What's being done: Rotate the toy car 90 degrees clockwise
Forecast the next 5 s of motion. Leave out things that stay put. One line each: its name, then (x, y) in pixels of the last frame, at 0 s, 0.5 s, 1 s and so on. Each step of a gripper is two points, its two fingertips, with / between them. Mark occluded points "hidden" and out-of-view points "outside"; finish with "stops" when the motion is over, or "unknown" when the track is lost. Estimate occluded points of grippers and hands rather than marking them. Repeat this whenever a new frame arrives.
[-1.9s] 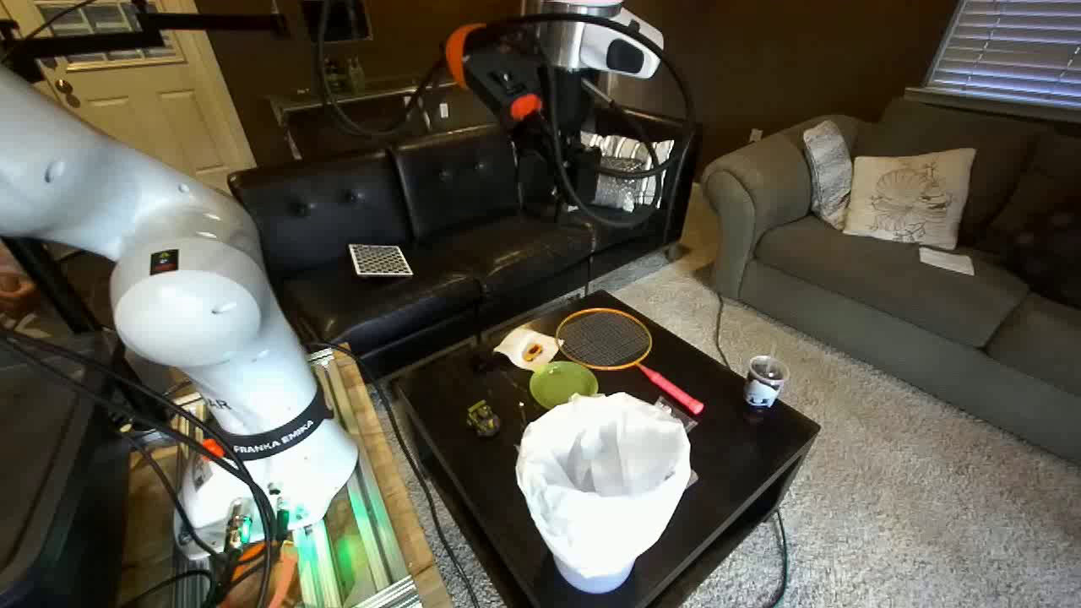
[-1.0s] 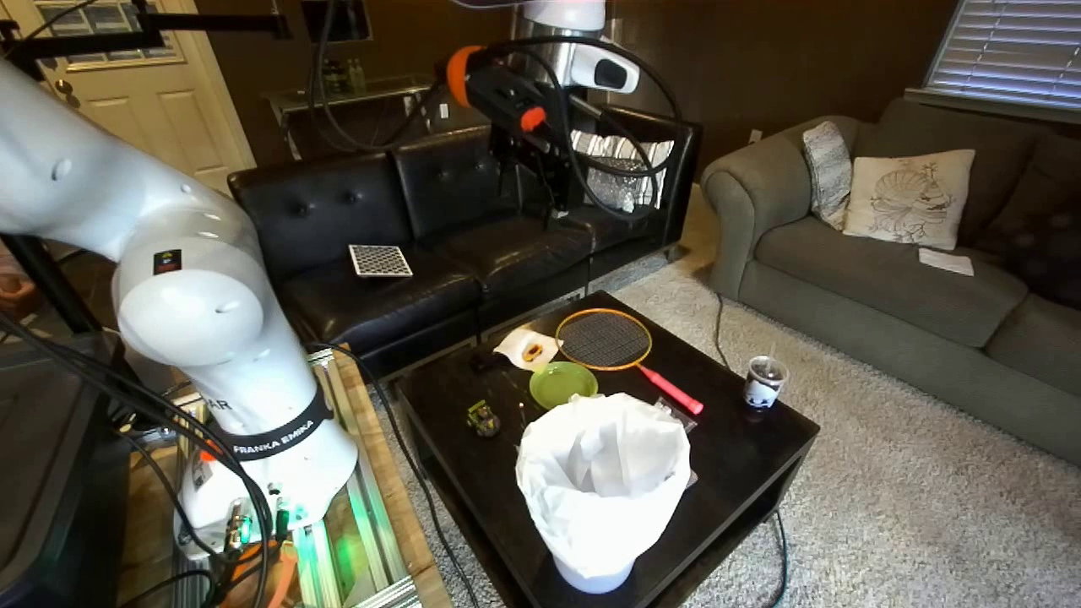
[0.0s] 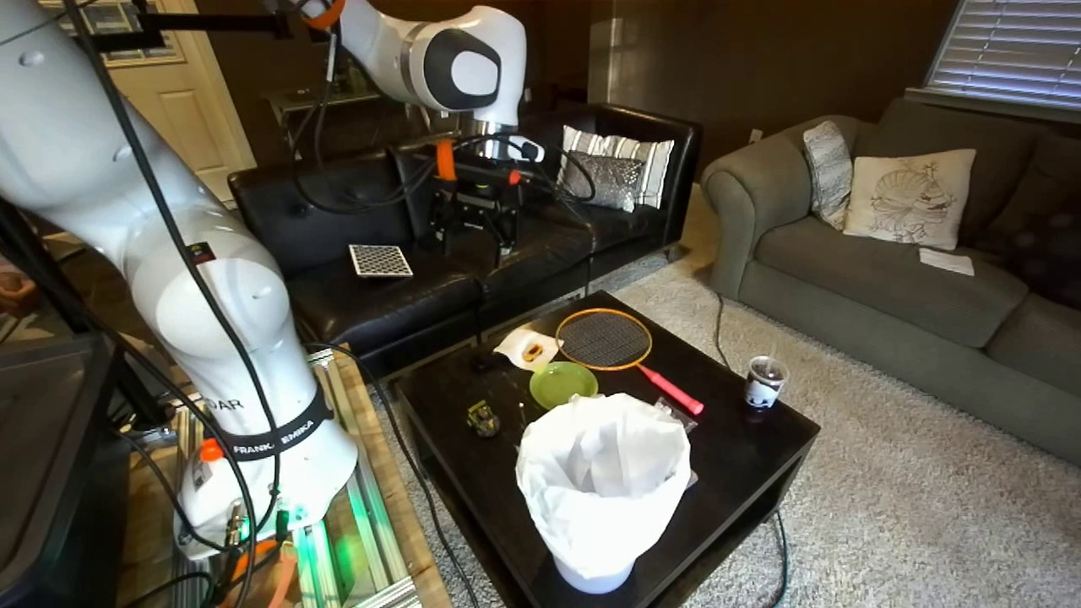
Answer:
gripper: (500, 267)/(452, 255) (501, 264)/(452, 255) (478, 263)/(432, 266) (464, 290)/(423, 300) (460, 305)/(422, 315) (463, 314)/(425, 324) (481, 344)/(446, 355) (483, 371)/(449, 380) (484, 390)/(451, 399) (491, 399)/(459, 409) (494, 405)/(461, 415)

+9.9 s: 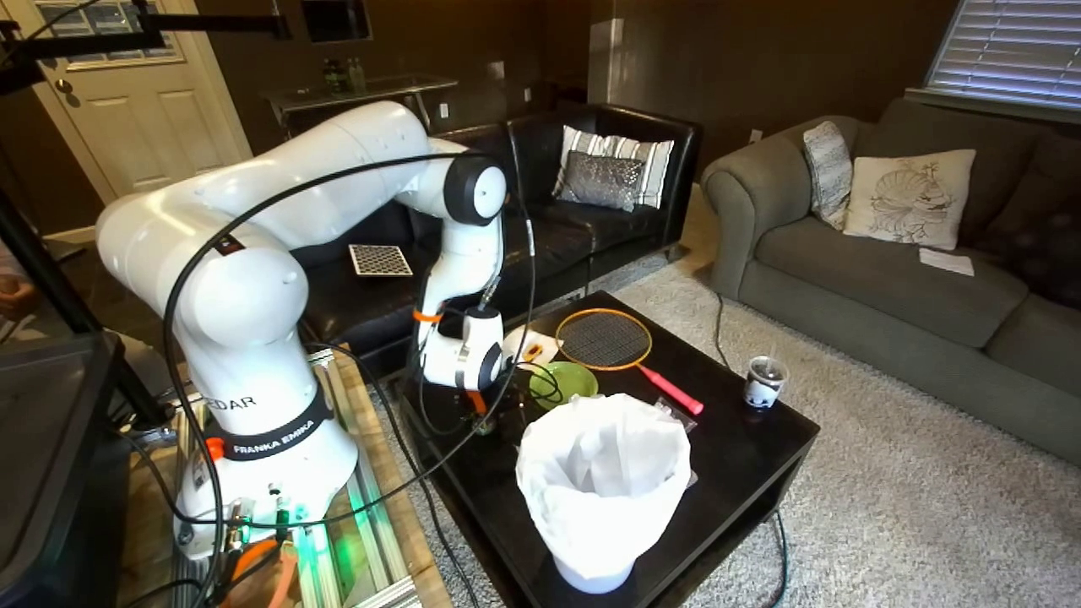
gripper: (497, 421)/(470, 424) (497, 421)/(473, 422) (503, 423)/(480, 417) (500, 425)/(482, 413) (492, 427)/(479, 413) (492, 432)/(480, 416) (489, 438)/(479, 421) (494, 435)/(479, 410) (491, 413)/(476, 389) (488, 395)/(471, 372) (482, 385)/(464, 362)

